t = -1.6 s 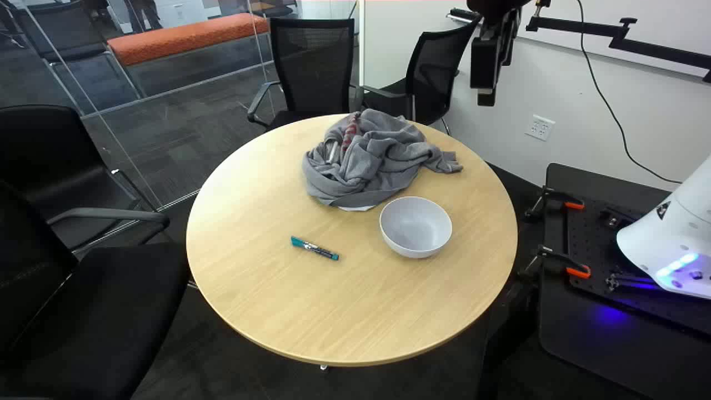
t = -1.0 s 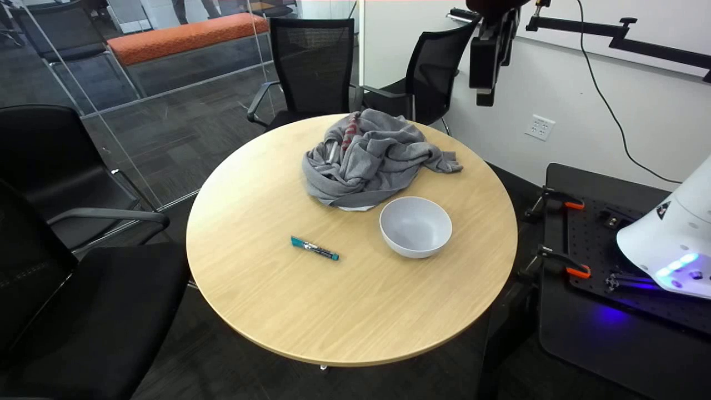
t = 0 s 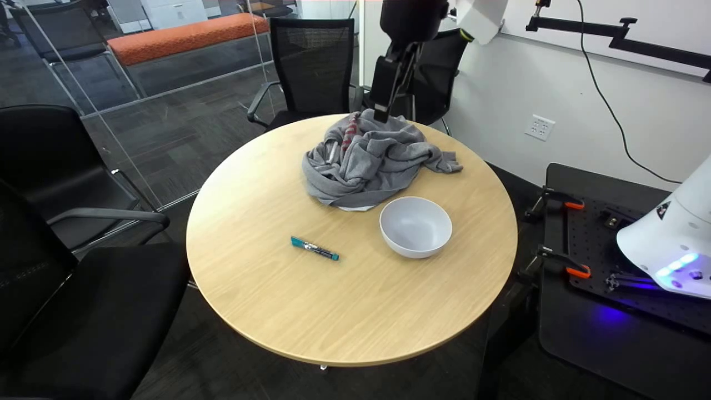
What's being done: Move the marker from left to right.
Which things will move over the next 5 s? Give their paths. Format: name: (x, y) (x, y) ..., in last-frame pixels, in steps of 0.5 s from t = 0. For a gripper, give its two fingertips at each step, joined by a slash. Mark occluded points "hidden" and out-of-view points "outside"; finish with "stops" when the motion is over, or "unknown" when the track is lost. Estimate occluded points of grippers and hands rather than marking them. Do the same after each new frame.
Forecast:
gripper: (397, 90)/(379, 119) (346, 133)/(331, 164) (338, 161)/(323, 191) (337, 161)/(323, 192) (320, 188)/(305, 218) (309, 220)/(294, 250) (303, 225)/(287, 255) (308, 227)/(291, 255) (316, 231)/(297, 256) (322, 237)/(303, 259) (315, 245)/(308, 254)

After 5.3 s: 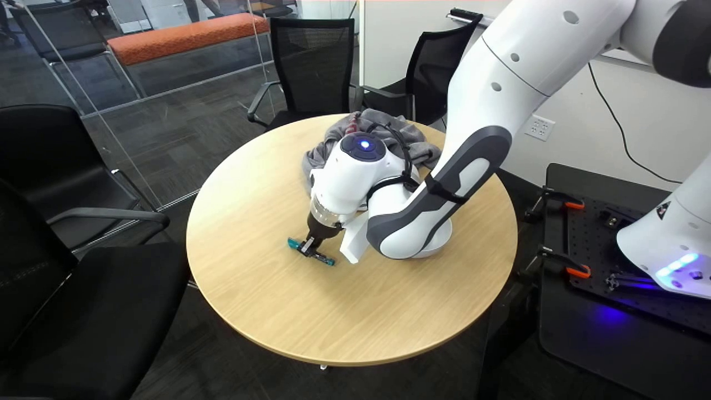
teal marker: (311, 252) (307, 241) (314, 215) (343, 192) (377, 190) (404, 194) (419, 194) (421, 192) (439, 190) (451, 186) (455, 187)
gripper: (312, 247)/(308, 252) (306, 242)/(302, 247) (314, 210)/(309, 215) (344, 187)/(339, 191) (378, 185)/(372, 189) (405, 190)/(399, 193) (420, 189)/(413, 191) (422, 189)/(416, 191) (441, 189)/(435, 190) (454, 183)/(448, 185) (457, 183)/(452, 185)

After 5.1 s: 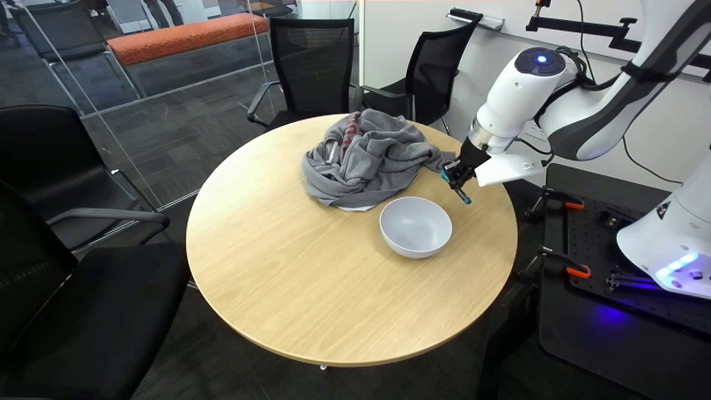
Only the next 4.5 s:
gripper: (457, 184)/(452, 185) (459, 191)/(453, 192) (460, 197)/(455, 198) (456, 196)/(450, 196) (464, 193)/(442, 196) (471, 184)/(443, 185) (469, 171)/(440, 170) (462, 161)/(433, 158) (455, 149)/(426, 143) (450, 137)/(421, 131)

